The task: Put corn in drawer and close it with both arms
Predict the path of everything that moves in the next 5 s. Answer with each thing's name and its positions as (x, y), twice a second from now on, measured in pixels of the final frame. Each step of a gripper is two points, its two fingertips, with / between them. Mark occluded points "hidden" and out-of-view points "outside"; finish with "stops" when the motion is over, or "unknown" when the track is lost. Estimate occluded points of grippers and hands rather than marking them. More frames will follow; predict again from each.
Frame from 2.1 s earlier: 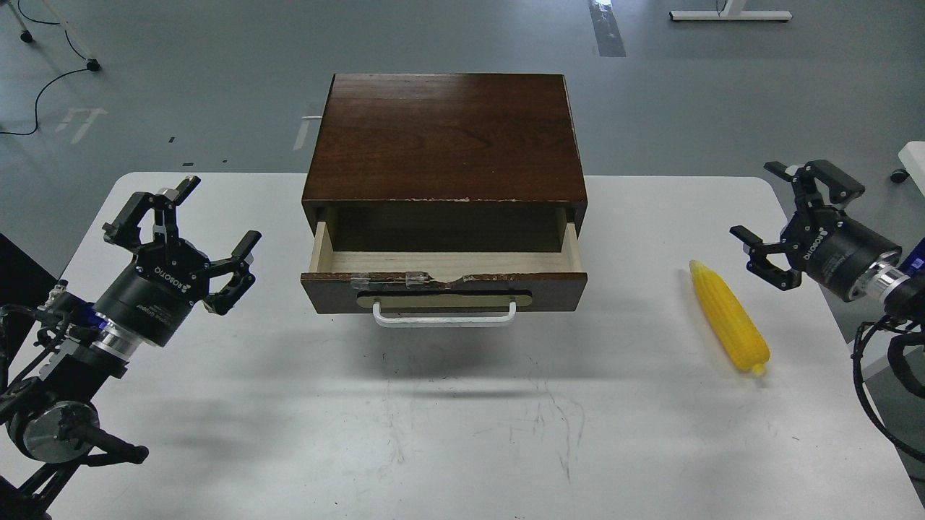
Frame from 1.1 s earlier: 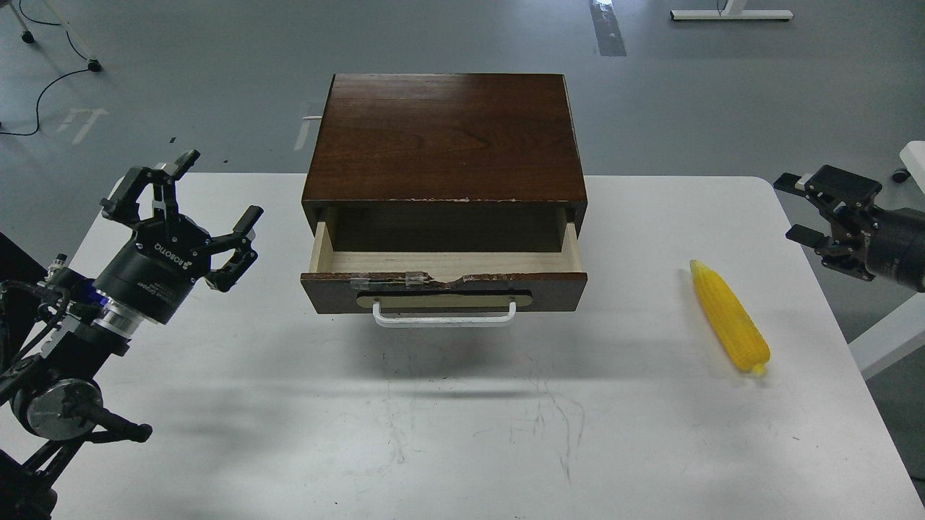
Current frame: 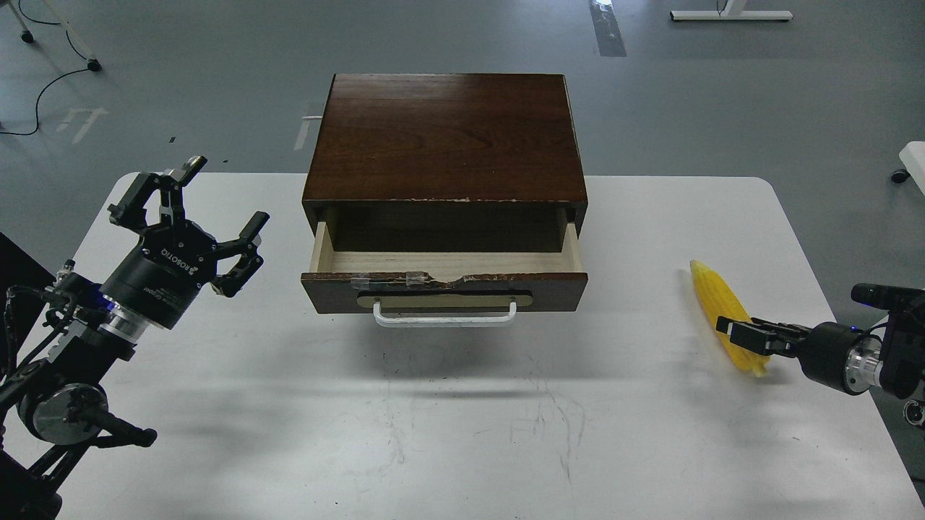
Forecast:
yellow corn cob: (730, 318) (699, 246) (561, 67) (450, 162) (435, 234) (460, 212) hidden (480, 204) stops
robot's left gripper: (191, 154)/(253, 204) (188, 153)/(250, 203) (191, 150)/(254, 201) (191, 150)/(253, 202) (191, 152)/(253, 203) (191, 152)/(253, 203) (140, 130)/(212, 179) outside/(243, 28) (518, 203)/(501, 185) (551, 402)/(551, 402) (480, 384)/(480, 384)
robot's right gripper: (726, 325)/(733, 325) (733, 240)/(733, 240) (564, 82)/(565, 81) (454, 223)/(456, 218) (464, 273)/(475, 210) (467, 167)/(498, 107) (678, 29)/(691, 73) (761, 156)/(734, 213) (770, 179)/(746, 234) (773, 193)/(751, 247) (773, 196)/(751, 250)

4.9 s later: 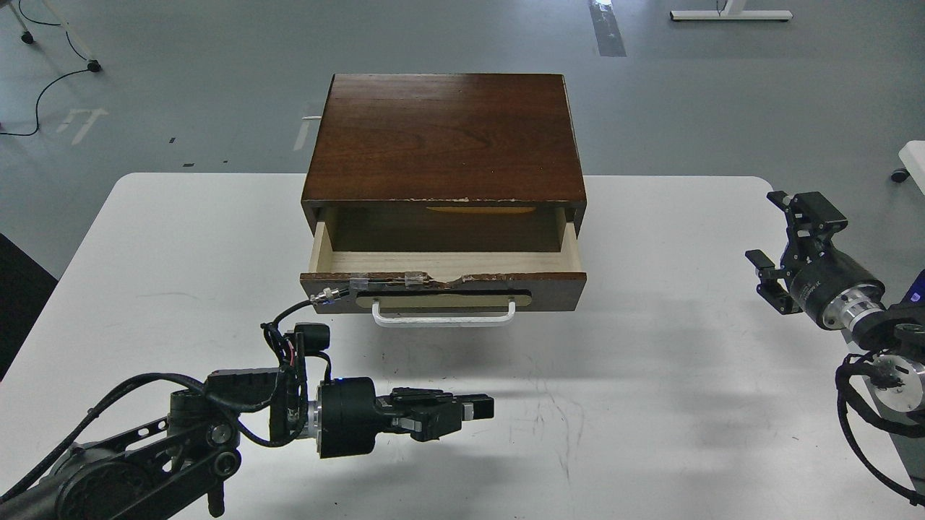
wooden drawer with white handle: (444, 263) (444, 263) (444, 263) (444, 263) (442, 260) (441, 252) (442, 243) (442, 235) (444, 229) stops
robot's left gripper: (492, 399)/(492, 399) (462, 351)/(462, 351) (454, 332)/(454, 332) (448, 324)/(448, 324) (441, 317)/(441, 317) (435, 302)/(435, 302) (431, 289)/(431, 289) (428, 276)/(428, 276) (418, 267)/(418, 267) (417, 261)/(417, 261) (414, 256)/(414, 256)
robot's right gripper: (774, 195)/(751, 249) (772, 202)/(750, 255) (764, 207)/(742, 260) (754, 211)/(733, 264) (754, 212)/(733, 265) (753, 217)/(732, 270) (751, 227)/(731, 279) (751, 235)/(731, 287) (746, 240)/(726, 292) stops

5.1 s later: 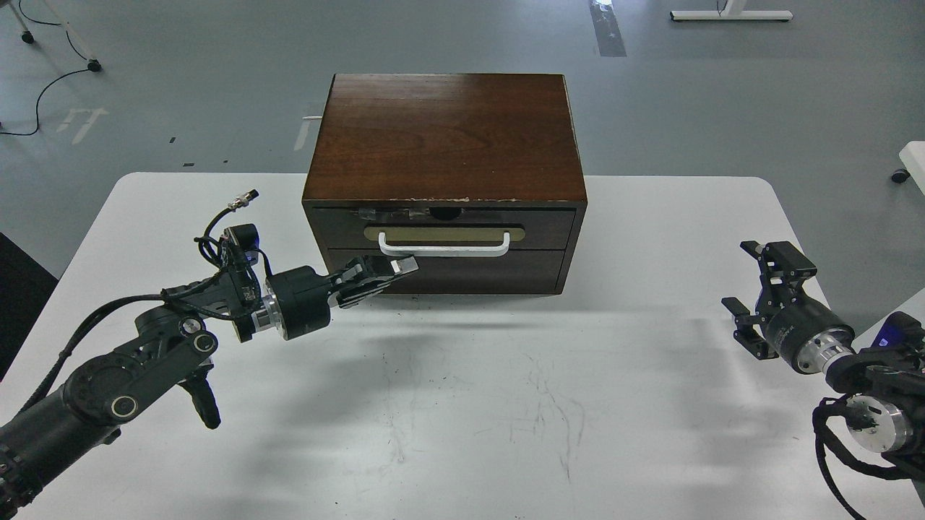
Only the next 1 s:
robot's left gripper: (416, 256)/(416, 256) (399, 231)/(398, 267) (246, 175)/(281, 228)
robot's right gripper: (746, 245)/(727, 297) (749, 239)/(728, 291) (740, 206)/(712, 258)

